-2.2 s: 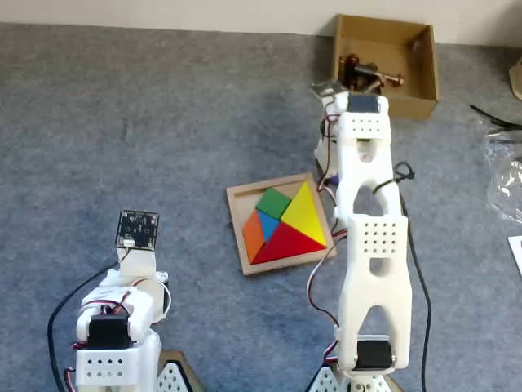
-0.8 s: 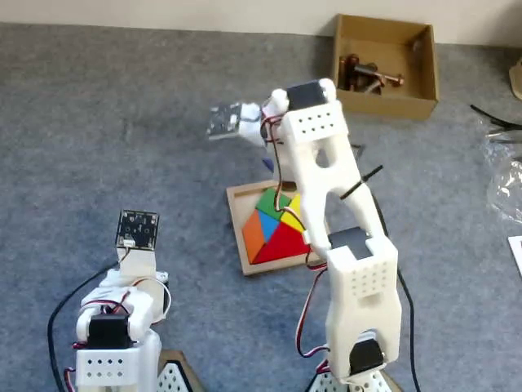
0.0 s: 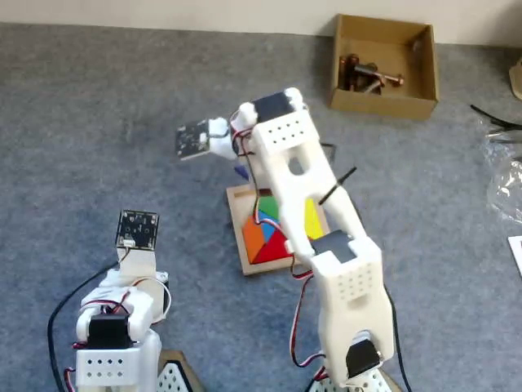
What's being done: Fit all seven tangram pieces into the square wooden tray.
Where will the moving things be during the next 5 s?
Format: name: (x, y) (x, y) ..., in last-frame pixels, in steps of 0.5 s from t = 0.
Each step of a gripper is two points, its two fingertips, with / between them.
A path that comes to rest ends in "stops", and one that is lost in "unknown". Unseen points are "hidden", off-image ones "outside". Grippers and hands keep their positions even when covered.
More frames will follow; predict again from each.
purple triangle tangram piece: (254, 176) hidden (254, 179) (237, 205) (233, 204) (246, 195) (251, 194) (252, 196) stops
right gripper: (263, 192)/(258, 169) (251, 199)/(253, 176) (241, 185)/(262, 173) (222, 212)/(245, 203) (218, 204)/(241, 202) (231, 191)/(254, 196) (236, 189)/(258, 196) (237, 191)/(259, 199) (237, 193)/(258, 200) stops

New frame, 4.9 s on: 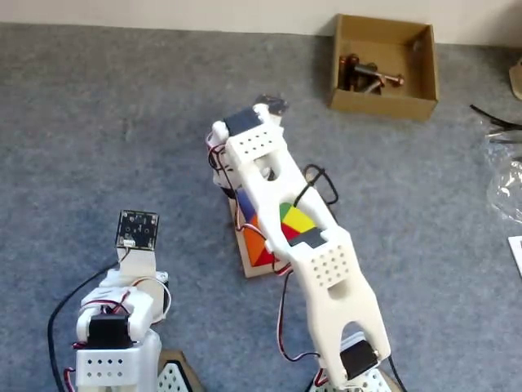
purple triangle tangram piece: (250, 198) (250, 205) (249, 203) (251, 203) (254, 203) (247, 192) (244, 187) (246, 181) (254, 199) stops
right gripper: (235, 194)/(257, 201) (236, 201)/(258, 207) (234, 198)/(256, 205) (236, 197)/(258, 205) (239, 197)/(260, 206) (232, 186)/(254, 194) (229, 181)/(252, 189) (231, 175)/(254, 181) (239, 196)/(262, 200) stops

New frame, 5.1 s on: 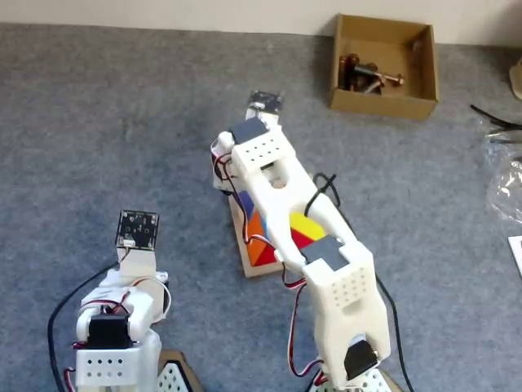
right gripper: (237, 194)/(259, 199) (242, 198)/(264, 202) (243, 201)/(265, 204) (237, 200)/(259, 205) (231, 200)/(254, 206) (232, 196)/(254, 204) (232, 194)/(254, 203) (235, 199)/(257, 207) (236, 201)/(260, 203) (237, 205)/(262, 199) (237, 212)/(259, 199)

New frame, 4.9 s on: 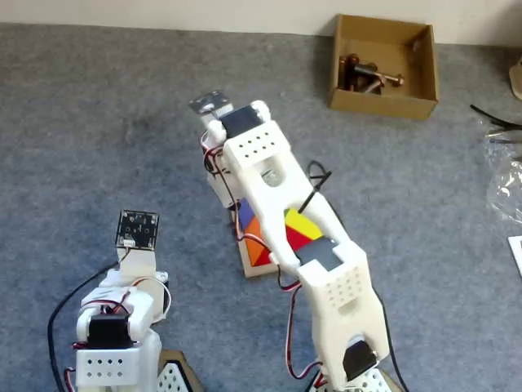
right gripper: (237, 209)/(259, 197) (237, 225)/(255, 210) (242, 213)/(260, 200) (247, 201)/(265, 190) (252, 189)/(270, 180) (312, 162)/(331, 158) (362, 203)/(380, 199) (374, 224)/(390, 222) (387, 245)/(400, 245) (382, 247)/(392, 249) (371, 245)/(380, 246)

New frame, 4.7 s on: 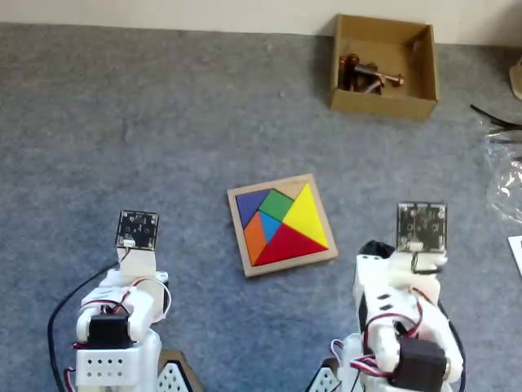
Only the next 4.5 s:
right gripper: (375, 243)/(385, 245) (368, 247)/(377, 247) (361, 243)/(370, 244) (352, 249)/(361, 250) (345, 259)/(354, 258) (339, 265)/(348, 265) (336, 271)/(345, 270) (344, 272)/(353, 272) stops

